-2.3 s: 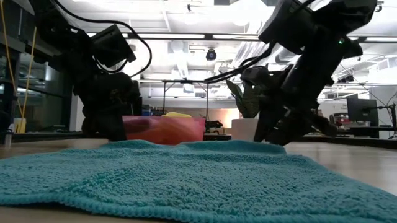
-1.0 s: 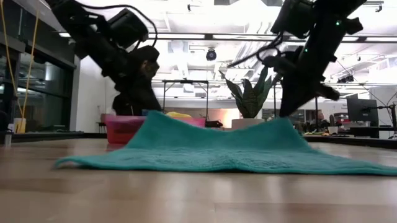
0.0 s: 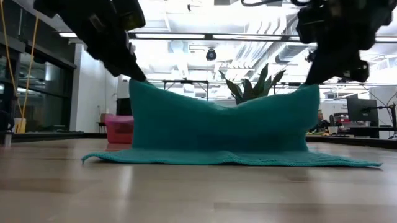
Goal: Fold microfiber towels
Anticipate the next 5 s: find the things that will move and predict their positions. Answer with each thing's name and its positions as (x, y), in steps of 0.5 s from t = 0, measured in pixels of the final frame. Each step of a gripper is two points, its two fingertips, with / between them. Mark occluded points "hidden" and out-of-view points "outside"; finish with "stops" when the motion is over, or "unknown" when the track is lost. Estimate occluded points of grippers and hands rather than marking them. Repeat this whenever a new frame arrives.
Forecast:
teal microfiber towel: (223, 133) (224, 138) (228, 150) (228, 149) (230, 152) (230, 154) (230, 154) (230, 154) (259, 153) (311, 148) (324, 145)
robot's left gripper: (144, 80)/(144, 80) (128, 102)/(128, 102) (121, 126)/(121, 126) (115, 132)/(115, 131) (113, 118)/(108, 113) (120, 87)/(111, 75) (137, 45)/(134, 32) (127, 58)/(125, 45) (128, 68)/(127, 56) (127, 72)/(125, 60) (126, 75)/(125, 64)
robot's right gripper: (307, 85)/(307, 85) (323, 101)/(323, 101) (336, 129)/(336, 129) (335, 129)/(335, 129) (362, 126)/(361, 134) (353, 120)/(354, 131) (324, 133)/(345, 144) (312, 158)/(336, 165) (335, 167)/(336, 167) (378, 136)/(378, 136) (373, 113)/(373, 113)

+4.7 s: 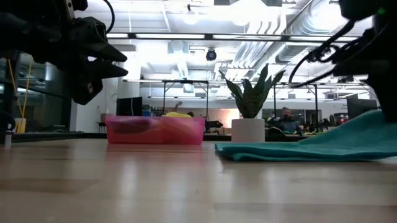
teal microfiber towel: (332, 146) (318, 145) (305, 145) (292, 144) (280, 146) (270, 148) (270, 148) (270, 148) (270, 148) (298, 148) (349, 146)
robot's left gripper: (127, 72)/(125, 60) (126, 77)/(125, 66) (121, 92)/(121, 83) (120, 94)/(120, 84) (120, 95)/(120, 86) (121, 95)/(121, 86) (121, 95)/(121, 86) (121, 95)/(122, 86) (123, 95)/(124, 86) (121, 98)/(122, 90) (121, 99)/(122, 90)
robot's right gripper: (392, 122)/(392, 122) (345, 108)/(345, 108) (289, 101)/(289, 101) (262, 111)/(262, 111) (260, 113)/(260, 113) (237, 91)/(250, 104) (288, 106)/(306, 116) (300, 140)/(320, 152) (288, 145)/(305, 157) (324, 152)/(325, 153) (385, 132)/(385, 132)

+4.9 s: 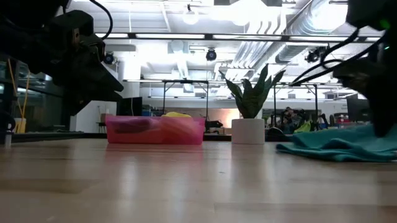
teal microfiber towel: (347, 146) (354, 143) (342, 146) (342, 145) (342, 144) (333, 141) (321, 137) (314, 136) (313, 140) (313, 141) (305, 141)
robot's left gripper: (121, 98)/(122, 90) (125, 92)/(126, 83) (218, 99)/(218, 99) (273, 143)/(273, 143) (269, 145)/(269, 145) (271, 158)/(271, 158) (271, 160)/(271, 160) (271, 160)/(271, 160) (271, 159)/(271, 159) (271, 160)/(271, 160) (258, 149)/(258, 149)
robot's right gripper: (380, 137)/(380, 137) (374, 124)/(374, 124) (364, 134)/(364, 134) (362, 135)/(362, 135) (356, 131)/(356, 131) (340, 125)/(340, 125) (299, 118)/(299, 118) (289, 121)/(289, 121) (269, 103)/(286, 120) (278, 99)/(295, 117) (272, 77)/(284, 94)

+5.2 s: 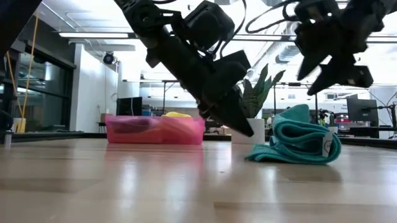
teal microfiber towel: (298, 140) (297, 140) (294, 143) (294, 143) (293, 143) (293, 143) (296, 143) (299, 144) (290, 138) (266, 126) (239, 111)
robot's left gripper: (253, 133)/(253, 133) (242, 146)/(242, 146) (250, 156)/(250, 156) (226, 128)/(226, 128) (253, 100)/(257, 94) (230, 128)/(252, 109) (235, 142)/(262, 122) (257, 162)/(287, 140) (270, 156)/(271, 155) (257, 118)/(257, 118) (226, 96)/(226, 96)
robot's right gripper: (297, 81)/(307, 94) (303, 126)/(303, 126) (281, 133)/(281, 133) (273, 121)/(273, 121) (303, 89)/(303, 89) (307, 93)/(307, 93) (309, 96)/(309, 96) (306, 96)/(306, 96) stops

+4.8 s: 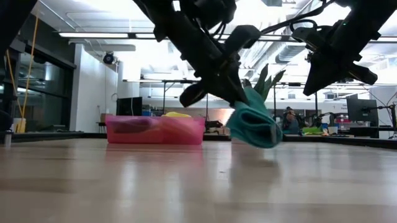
teal microfiber towel: (254, 120) (221, 102) (189, 83) (169, 70) (149, 81) (142, 93) (140, 107) (138, 114) stops
robot's left gripper: (247, 105)/(247, 105) (204, 74)/(204, 74) (163, 68)/(163, 68) (160, 60)/(160, 60) (151, 76)/(151, 76) (141, 85)/(141, 85) (139, 101)/(139, 101) (131, 114)/(132, 113) (129, 111)/(136, 107) (138, 92)/(142, 90) (142, 101)/(143, 101)

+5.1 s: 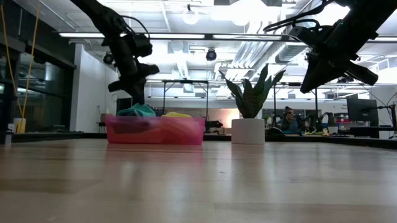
robot's left gripper: (142, 103)/(143, 103) (135, 121)/(135, 121) (142, 102)/(142, 102) (152, 17)/(152, 17) outside (112, 10)/(112, 10) (98, 26)/(98, 26) (98, 47)/(98, 47) stops
robot's right gripper: (301, 92)/(301, 92) (301, 92)/(301, 92) (299, 90)/(299, 90) (273, 67)/(273, 67) (255, 34)/(255, 34) (253, 25)/(253, 25) (253, 25)/(253, 25) (252, 18)/(252, 18) (275, 16)/(275, 17) (321, 16)/(321, 16) (326, 49)/(326, 49)

